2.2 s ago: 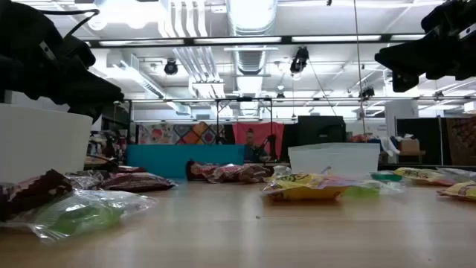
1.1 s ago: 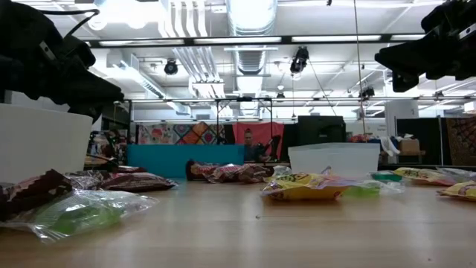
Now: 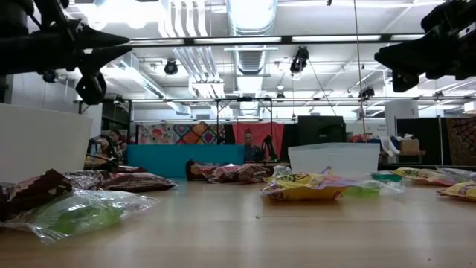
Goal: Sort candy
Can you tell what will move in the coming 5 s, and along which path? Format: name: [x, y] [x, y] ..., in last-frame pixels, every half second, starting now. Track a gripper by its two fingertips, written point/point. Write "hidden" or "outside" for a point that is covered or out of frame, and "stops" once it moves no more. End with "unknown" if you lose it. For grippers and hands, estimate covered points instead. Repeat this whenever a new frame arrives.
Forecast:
brown candy packet: [128, 172] [128, 172] [128, 172] [128, 172] [128, 172] [128, 172] [129, 172] [136, 167] [169, 134] [205, 96] hidden
robot's left gripper: [133, 50]/[132, 47] [142, 59]/[141, 55] [140, 95]/[137, 93] [156, 132]/[145, 131] [150, 156]/[133, 156] [144, 159]/[126, 159] [139, 173]/[121, 173] [133, 173]/[131, 173] [173, 105]/[173, 105] [196, 116]/[196, 116] [183, 141]/[183, 141]
robot's right gripper: [379, 65]/[376, 68] [372, 70]/[371, 75] [372, 69]/[371, 74] [373, 76]/[372, 81] stops

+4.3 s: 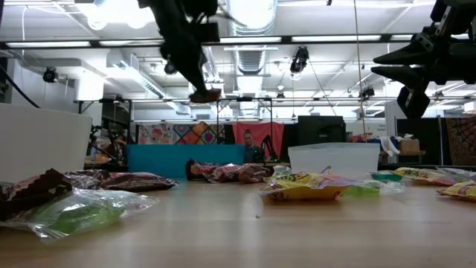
yellow candy packet: [425, 176] [425, 176] [425, 176] [425, 176] [425, 176] [425, 176] [425, 176] [425, 176] [424, 176] [422, 176] [414, 159]
robot's left gripper: [202, 94]/[202, 94] [183, 139]/[183, 139] [181, 141]/[182, 141] [191, 120]/[193, 119] [209, 26]/[208, 20] [184, 6]/outside [183, 23]/[181, 16] stops
robot's right gripper: [374, 75]/[373, 81] [374, 75]/[373, 80] [374, 75]/[373, 80] [373, 72]/[372, 77] [367, 89]/[367, 94] [387, 126]/[389, 128] [411, 138]/[414, 139] [415, 153]/[425, 154] [414, 172]/[423, 169] [419, 182]/[422, 180] [410, 160]/[410, 160]

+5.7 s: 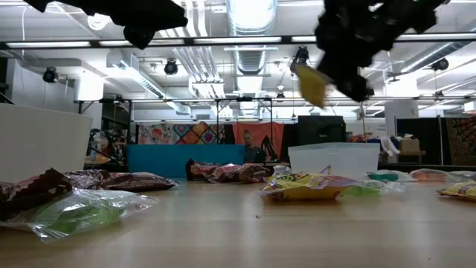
yellow candy packet: [312, 85] [269, 82] [309, 116] [315, 139] hidden hidden hidden hidden hidden hidden hidden
green candy in clear wrapper: [367, 189] [367, 189] [367, 189] [367, 189] [367, 189] [367, 189] [367, 189] [367, 189] [367, 189] [366, 188] [349, 162]
robot's left gripper: [185, 20]/[184, 13] [180, 19]/[179, 13] [180, 21]/[178, 14] [181, 23]/[179, 16] [188, 33]/[186, 27] [192, 50]/[191, 44] [196, 52]/[195, 47] [197, 49]/[196, 44] [199, 46]/[198, 40] [203, 39]/[202, 33] [205, 34]/[204, 26]
robot's right gripper: [298, 81]/[298, 81] [273, 84]/[273, 84] [317, 115]/[317, 115] [314, 138]/[315, 138] [310, 137]/[319, 137] [296, 101]/[304, 109] [328, 92]/[332, 106] [378, 130]/[367, 138] [377, 175]/[368, 176] [377, 202]/[372, 201] [371, 182]/[370, 182]

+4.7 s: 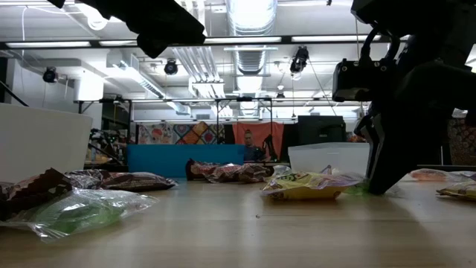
green candy in clear wrapper: [365, 188] [338, 145] [295, 86] [275, 60] [274, 58] [266, 57] [251, 54] [143, 51] [33, 84] hidden hidden
robot's left gripper: [203, 38]/[202, 32] [206, 38]/[205, 28] [244, 49]/[245, 38] [264, 43]/[268, 32] [266, 43]/[266, 43] [261, 38]/[261, 38] [238, 39]/[238, 39] [134, 25]/[134, 25] [23, 79]/[23, 79] [5, 118]/outside [16, 119]/[7, 113]
robot's right gripper: [375, 199]/[374, 199] [349, 149]/[349, 149] [298, 90]/[298, 90] [283, 71]/[283, 71] [283, 70]/[283, 70] [281, 64]/[281, 65] [271, 33]/[275, 43] [273, 39]/[279, 48] [269, 55]/[275, 63] [270, 74]/[279, 83] [288, 122]/[300, 128]

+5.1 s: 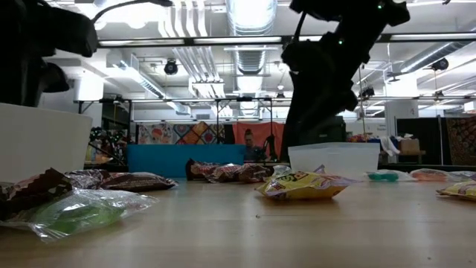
yellow and red candy packet: [293, 179] [293, 179] [294, 178] [296, 178] [298, 144] [296, 102] [321, 126] [330, 144] hidden hidden hidden
robot's left gripper: [29, 117]/[19, 110] [96, 77]/[90, 70] [108, 71]/[103, 65] [113, 70]/[109, 65] [118, 69]/[114, 64] [120, 67]/[116, 62] [120, 66]/[117, 61] [123, 65]/[120, 60] [125, 64]/[122, 59] [142, 51]/[139, 45] [204, 59]/[203, 56]
robot's right gripper: [290, 131]/[302, 136] [294, 165]/[305, 161] [297, 186]/[305, 181] [301, 185]/[301, 184] [299, 143]/[299, 143] [293, 90]/[293, 90] [324, 126]/[324, 126] [329, 146]/[330, 145] [326, 146]/[330, 144] [320, 120]/[324, 120] [330, 81]/[331, 85]

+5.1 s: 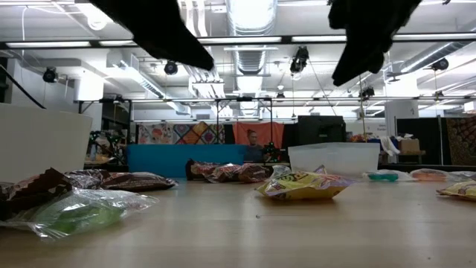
brown candy packet: [254, 173] [254, 173] [254, 173] [255, 173] [257, 173] [262, 170] [260, 109] [193, 100] [181, 136] hidden hidden
robot's left gripper: [213, 69]/[213, 66] [256, 96]/[259, 94] [259, 139]/[263, 140] [250, 147]/[256, 149] [242, 171]/[253, 176] [248, 174]/[249, 174] [246, 107]/[247, 106] [181, 101]/[182, 101] [171, 130]/[173, 131] [171, 131]/[176, 133] [183, 110]/[187, 110]
robot's right gripper: [336, 78]/[337, 83] [355, 82]/[354, 89] [346, 81]/[347, 88] [345, 85]/[346, 92] [344, 84]/[345, 90] [343, 83]/[344, 89] [342, 81]/[343, 88] [340, 80]/[341, 87] [338, 78]/[340, 85] [337, 78]/[340, 86] [353, 73]/[357, 84]

